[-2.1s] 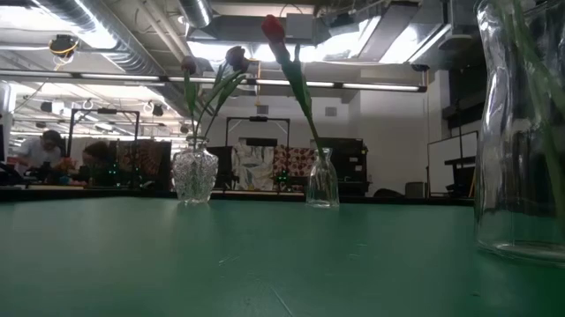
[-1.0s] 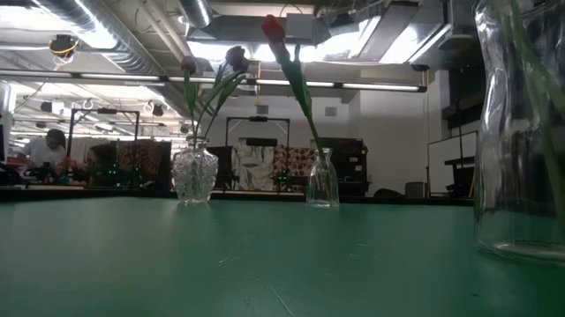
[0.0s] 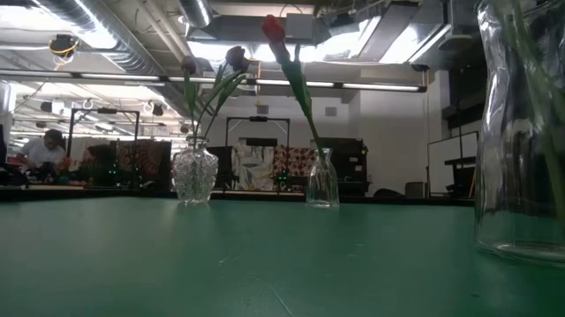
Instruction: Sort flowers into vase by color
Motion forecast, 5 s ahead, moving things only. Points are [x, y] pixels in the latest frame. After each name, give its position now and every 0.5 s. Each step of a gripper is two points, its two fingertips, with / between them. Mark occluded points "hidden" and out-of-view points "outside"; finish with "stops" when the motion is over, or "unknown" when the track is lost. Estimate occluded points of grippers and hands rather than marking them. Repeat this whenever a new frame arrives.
flower with green stem: [528, 53] [528, 54] [528, 54] [528, 60] [529, 68] [530, 75] [535, 75] [539, 76] stops

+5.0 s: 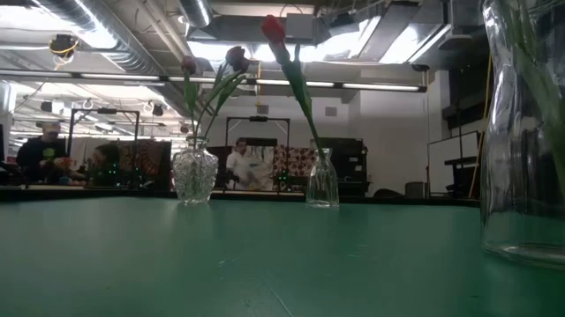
robot's right gripper: outside outside outside outside outside outside outside outside [491, 29]/[465, 58] [488, 54]/[461, 76] [491, 57]/[463, 79]

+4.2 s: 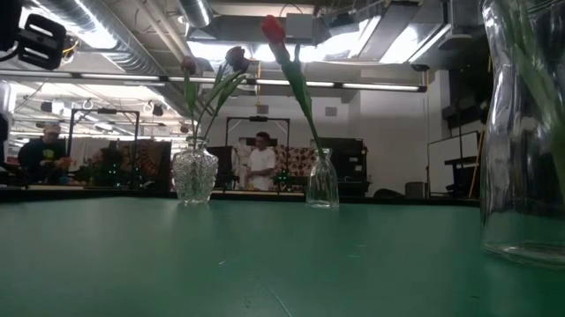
robot's left gripper: outside outside outside [110, 56]/[89, 44] [122, 63]/[105, 53] [132, 70]/[118, 61] stops
robot's right gripper: [488, 48]/[462, 74] [491, 56]/[463, 78] [489, 57]/[462, 79] [460, 69]/[445, 84] [447, 81]/[434, 94] [446, 80]/[434, 93] [442, 84]/[432, 96] stops

